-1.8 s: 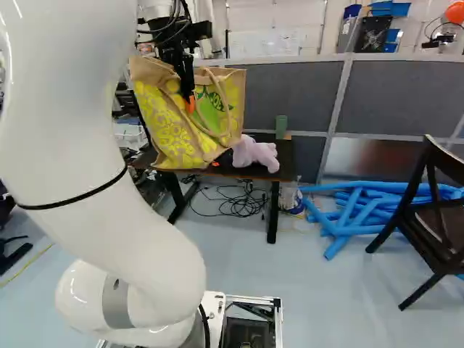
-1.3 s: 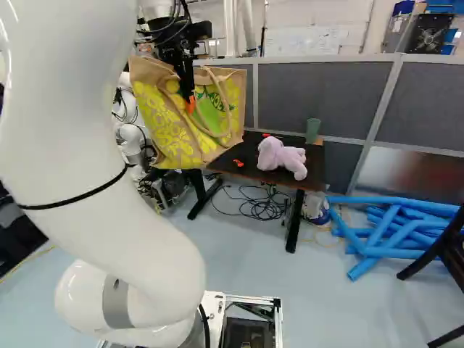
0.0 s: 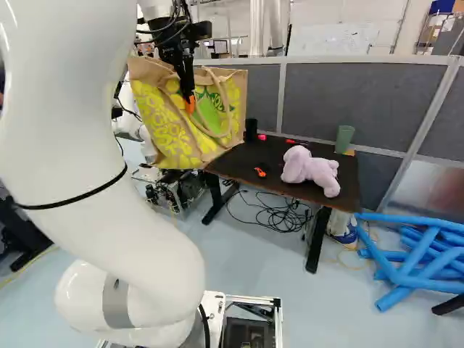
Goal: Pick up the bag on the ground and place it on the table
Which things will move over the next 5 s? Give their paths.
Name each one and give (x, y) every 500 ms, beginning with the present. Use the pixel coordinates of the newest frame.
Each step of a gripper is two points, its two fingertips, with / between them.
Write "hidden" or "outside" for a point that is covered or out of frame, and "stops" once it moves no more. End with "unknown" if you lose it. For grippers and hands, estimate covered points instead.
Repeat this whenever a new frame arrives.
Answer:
yellow and green patterned tote bag: (189, 114) (189, 114) (189, 114) (189, 114) (189, 114) (191, 113) (193, 112) (195, 111) (198, 113) (202, 123) (206, 131)
black gripper with orange fingertips: (188, 112)/(191, 113) (188, 112)/(191, 113) (188, 112)/(191, 113) (188, 112)/(191, 113) (188, 112)/(191, 113) (189, 112)/(192, 112) (191, 110)/(194, 111) (193, 109)/(196, 110) (196, 112)/(198, 112) (199, 121)/(202, 121) (202, 129)/(205, 130)

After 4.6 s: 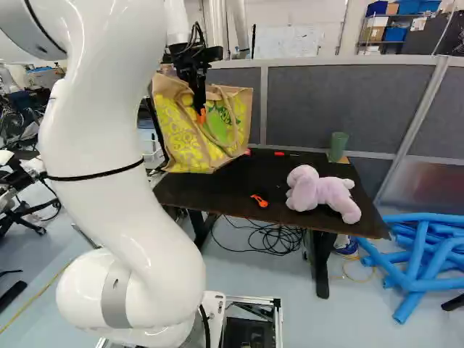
yellow and green patterned tote bag: (202, 125) (207, 133) (210, 143) (207, 154) (209, 158) (208, 164) (206, 171) (205, 173) stops
black gripper with orange fingertips: (200, 123)/(203, 123) (203, 130)/(206, 131) (205, 140)/(208, 141) (203, 152)/(206, 153) (204, 157)/(207, 158) (202, 160)/(209, 160) (196, 159)/(212, 158) (193, 157)/(215, 156) (189, 154)/(218, 153) (186, 150)/(217, 151) (183, 145)/(216, 146)

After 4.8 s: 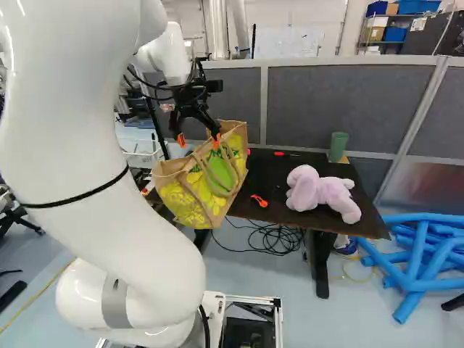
yellow and green patterned tote bag: (204, 176) (204, 176) (204, 176) (205, 173) (210, 165) (215, 157) (219, 149) (223, 143) stops
black gripper with orange fingertips: (183, 148)/(216, 149) (181, 140)/(215, 141) (180, 133)/(214, 135) stops

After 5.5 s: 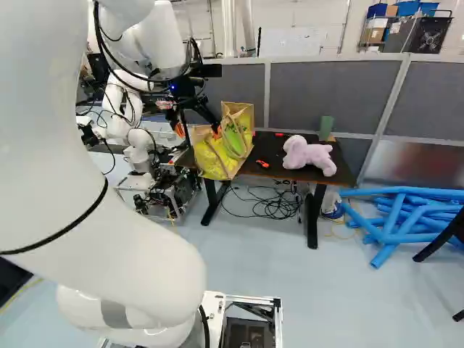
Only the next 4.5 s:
black gripper with orange fingertips: (183, 137)/(217, 138) (186, 141)/(219, 143) (189, 146)/(221, 148) (194, 153)/(225, 155) (199, 158)/(228, 160) (202, 162)/(231, 164) (204, 165)/(233, 167) (206, 167)/(233, 169) stops

